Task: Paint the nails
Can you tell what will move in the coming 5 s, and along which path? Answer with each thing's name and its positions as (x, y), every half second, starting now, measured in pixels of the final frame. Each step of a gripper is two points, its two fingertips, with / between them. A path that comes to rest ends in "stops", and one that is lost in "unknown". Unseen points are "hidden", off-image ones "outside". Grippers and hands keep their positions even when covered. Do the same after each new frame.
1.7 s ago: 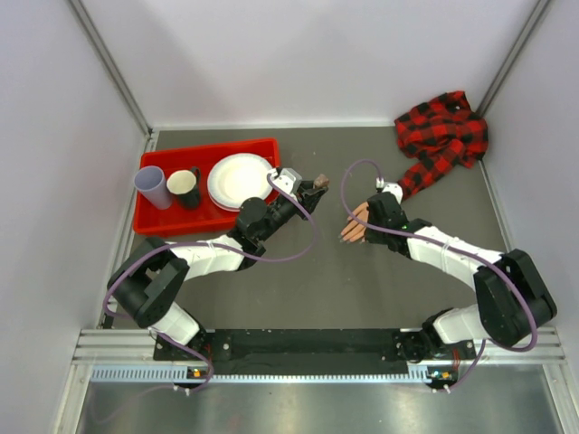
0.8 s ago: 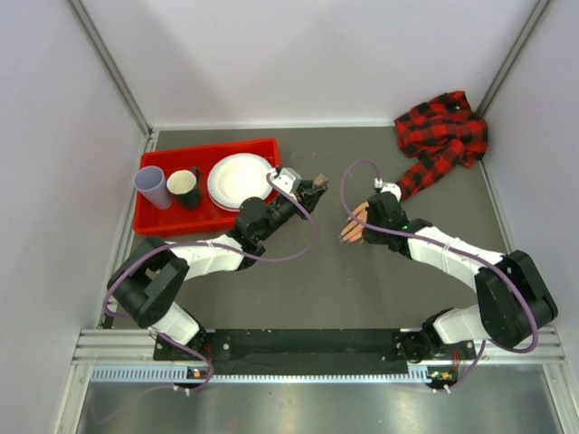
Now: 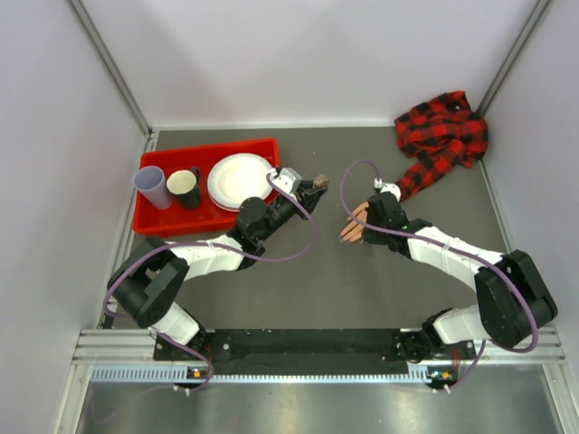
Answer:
nail polish bottle: (321, 182) (321, 182) (321, 182) (321, 182) (321, 182) (321, 182) (321, 182) (321, 182) (321, 182) (324, 192) (327, 217)
robot's left gripper: (321, 182)/(325, 185) (321, 182)/(325, 186) (321, 182)/(326, 186) (321, 182)/(325, 186) (321, 182)/(325, 186) (321, 182)/(326, 186) (321, 182)/(326, 186) (321, 182)/(326, 186) (321, 182)/(326, 186) (322, 184)/(326, 187) (330, 221)/(332, 226)
robot's right gripper: (366, 233)/(368, 234) (368, 233)/(369, 233) (368, 230)/(369, 230) (369, 228)/(370, 228) (369, 234)/(370, 235) (368, 237)/(369, 237) (367, 234)/(368, 234) (366, 235)/(367, 235) (364, 235)/(366, 236) (380, 223)/(382, 223) (376, 236)/(378, 236)

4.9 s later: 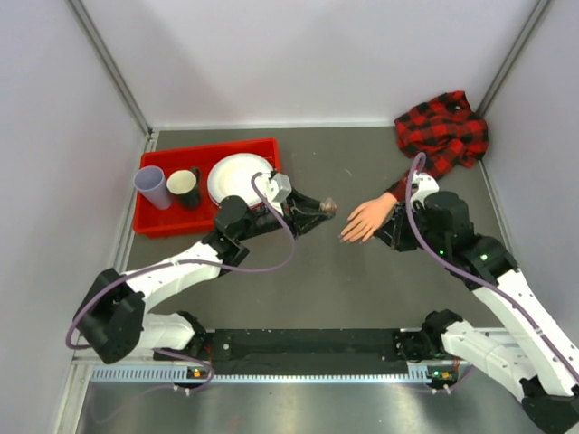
nail polish bottle: (328, 207) (323, 263) (325, 272) (325, 272) (325, 272) (325, 272) (324, 272) (323, 268) (320, 254) (316, 254) (329, 283)
white nail polish brush cap: (375, 235) (372, 244) (344, 251) (335, 258) (333, 262) (332, 264) (330, 265) (329, 266) hidden hidden (335, 275)
robot's left gripper: (331, 207)/(333, 212) (325, 263)/(324, 269) (328, 275)/(326, 281) (328, 275)/(327, 281) (328, 274)/(327, 280) (328, 274)/(327, 280) (328, 273)/(327, 279) (325, 268)/(326, 274) (324, 249)/(326, 255) (321, 248)/(323, 254) (333, 282)/(332, 289)
robot's right gripper: (378, 232)/(380, 232) (373, 241)/(374, 240) (346, 248)/(347, 247) (336, 253)/(338, 252) (336, 255)/(337, 254) (335, 259)/(336, 258) (332, 262)/(333, 261) (327, 262)/(328, 262) (328, 248)/(330, 248) (318, 249)/(350, 246) (332, 271)/(343, 250)

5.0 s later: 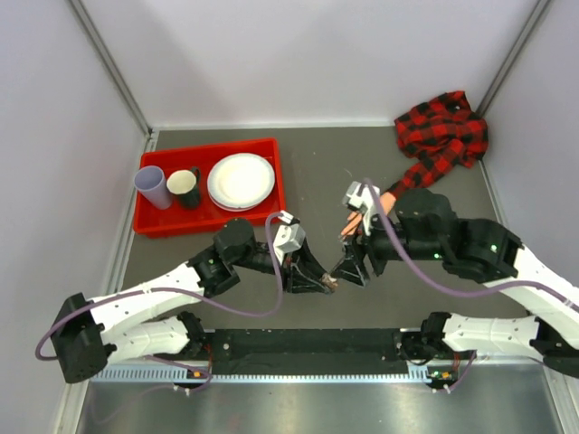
nail polish bottle: (329, 283) (329, 288) (328, 278) (321, 247) (317, 252) (322, 278) (325, 288) (322, 271) (317, 239) (321, 243) (323, 281)
white nail polish brush cap: (335, 275) (333, 280) (333, 270) (327, 241) hidden (329, 277) (331, 279) (331, 278) hidden (329, 234) (329, 272)
robot's left gripper: (333, 282)/(332, 289) (332, 290)/(330, 296) (332, 279)/(332, 286) (322, 243)/(326, 249) (316, 242)/(319, 247) (326, 279)/(326, 286) (329, 292)/(327, 298) (325, 269)/(326, 275) (319, 233)/(323, 238) (328, 246)/(330, 252) (331, 287)/(329, 293)
robot's right gripper: (332, 271)/(343, 250) (331, 278)/(335, 265) (333, 269)/(333, 268) (328, 235)/(329, 235) (313, 244)/(335, 242) (325, 276)/(338, 253) (328, 283)/(331, 275) (326, 262)/(327, 261) (324, 227)/(326, 227) (330, 246)/(354, 227) (322, 286)/(325, 270)

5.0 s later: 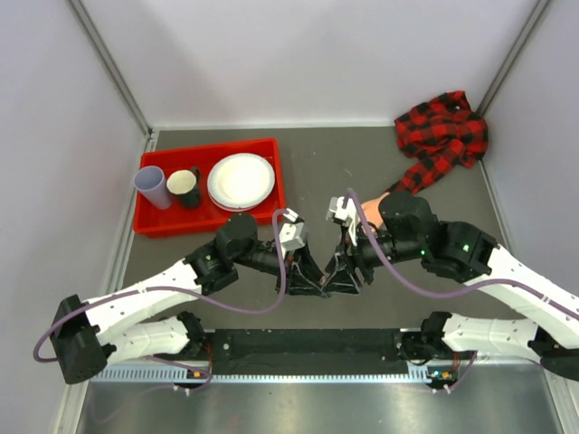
nail polish bottle: (323, 285) (324, 288) (325, 286) (326, 275) (321, 248) (322, 267) (321, 287) (322, 277) (320, 254) (317, 261) (318, 288)
white nail polish brush cap: (329, 276) (331, 278) (332, 278) (331, 267) (327, 238) hidden (327, 278) (327, 269) (327, 252) hidden (324, 279)
robot's left gripper: (330, 287)/(329, 293) (329, 290)/(327, 296) (330, 290)/(328, 296) (328, 275)/(328, 281) (321, 240)/(324, 246) (326, 273)/(326, 279) (325, 287)/(324, 293) (325, 283)/(325, 289) (319, 246)/(322, 251) (320, 258)/(322, 264) (323, 289)/(322, 295)
robot's right gripper: (322, 287)/(326, 270) (330, 284)/(330, 281) (331, 287)/(333, 275) (330, 269)/(331, 268) (327, 233)/(329, 233) (323, 260)/(339, 245) (328, 280)/(330, 272) (327, 276)/(328, 273) (324, 239)/(327, 238) (312, 253)/(331, 242) (320, 282)/(324, 271)

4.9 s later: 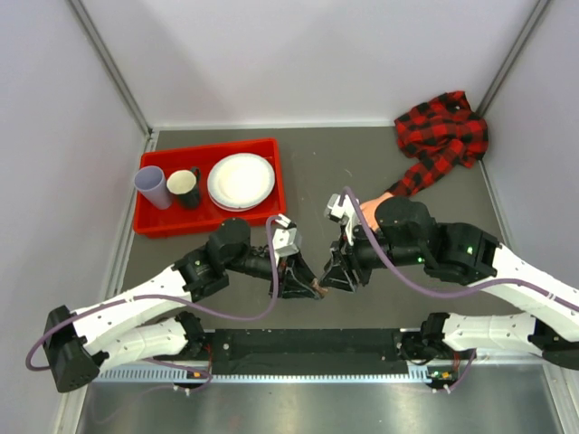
nail polish bottle: (318, 288) (320, 270) (323, 247) (321, 269) (320, 285) (320, 280) (317, 257) (315, 257) (319, 286) (322, 293) (323, 292)
white nail polish brush cap: (324, 279) hidden hidden (325, 268) (325, 275) (325, 271) (323, 258) hidden (326, 280) (329, 284) (330, 283)
robot's left gripper: (323, 288)/(321, 295) (324, 280)/(324, 286) (324, 245)/(327, 250) (321, 261)/(323, 267) (325, 290)/(323, 296) (325, 292)/(324, 298) (315, 246)/(318, 252) (319, 258)/(321, 264) (326, 293)/(324, 299) (327, 295)/(325, 301) (328, 289)/(327, 295)
robot's right gripper: (320, 280)/(325, 269) (324, 272)/(325, 270) (328, 236)/(330, 236) (320, 256)/(339, 243) (326, 285)/(330, 273) (322, 280)/(323, 279) (319, 237)/(321, 237) (314, 247)/(334, 238) (318, 292)/(322, 279) (328, 291)/(330, 282) (330, 284)/(331, 281)

